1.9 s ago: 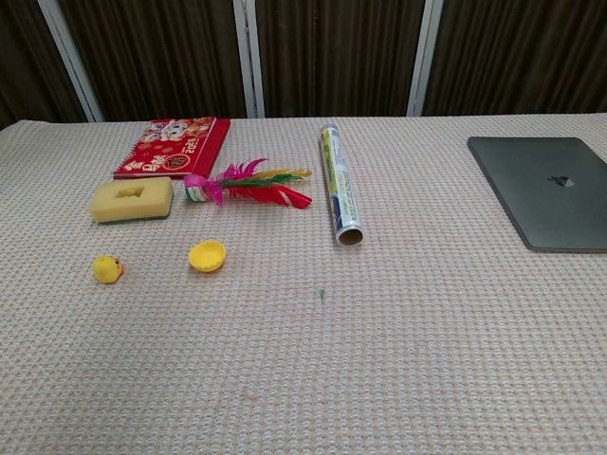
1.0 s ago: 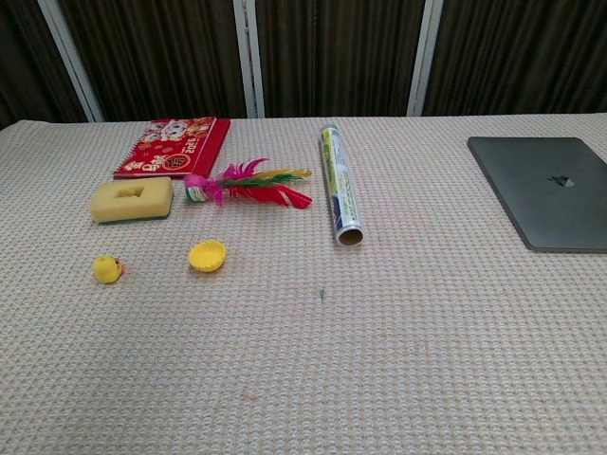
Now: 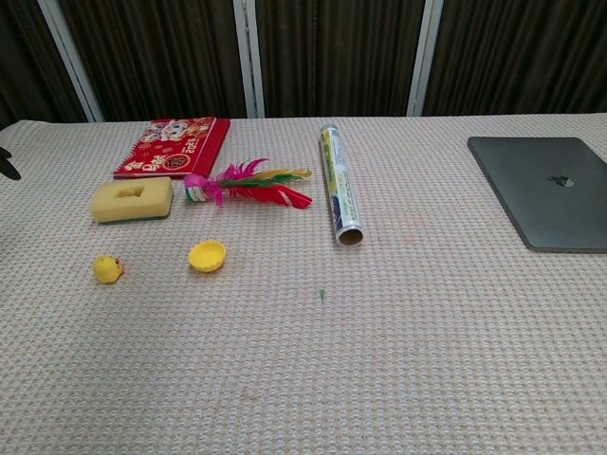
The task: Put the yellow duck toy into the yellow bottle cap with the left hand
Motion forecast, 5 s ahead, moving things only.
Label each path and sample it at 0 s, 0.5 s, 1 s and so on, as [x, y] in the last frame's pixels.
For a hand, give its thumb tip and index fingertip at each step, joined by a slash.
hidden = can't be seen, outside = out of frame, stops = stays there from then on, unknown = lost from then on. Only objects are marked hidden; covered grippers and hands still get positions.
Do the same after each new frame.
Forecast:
left robot hand: [0, 218]/[19, 178] [44, 253]/[56, 220] [96, 269]/[107, 238] [94, 271]/[104, 245] [94, 274]/[102, 248] [102, 274]/[106, 255] [105, 276]/[105, 258] [101, 266]/[99, 255] [97, 277]/[99, 256] [109, 281]/[111, 258] [109, 273]/[109, 250]

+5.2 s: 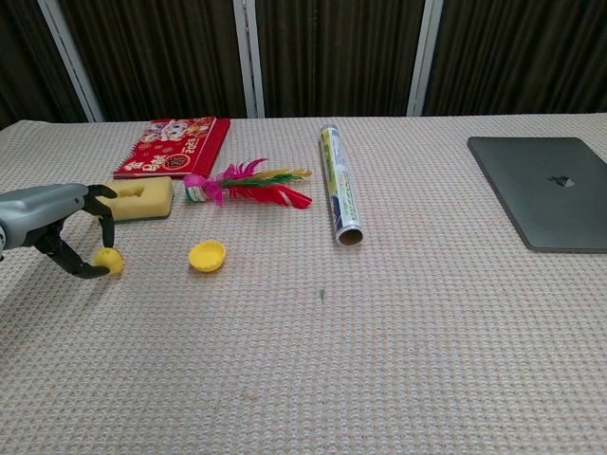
yellow duck toy: [108, 261] [129, 223] [177, 223] [188, 236] [194, 244] [207, 248] [205, 252] [196, 253] [193, 251] [201, 252] [202, 253]
left robot hand: [109, 270]/[108, 247] [131, 232]/[130, 209] [180, 232]/[178, 210] [190, 246]/[188, 223] [196, 254]/[195, 231] [210, 257]/[209, 234] [208, 262]/[206, 239] [200, 264]/[198, 241] [195, 261]/[194, 238] [203, 264]/[203, 237] [198, 266]/[205, 221]

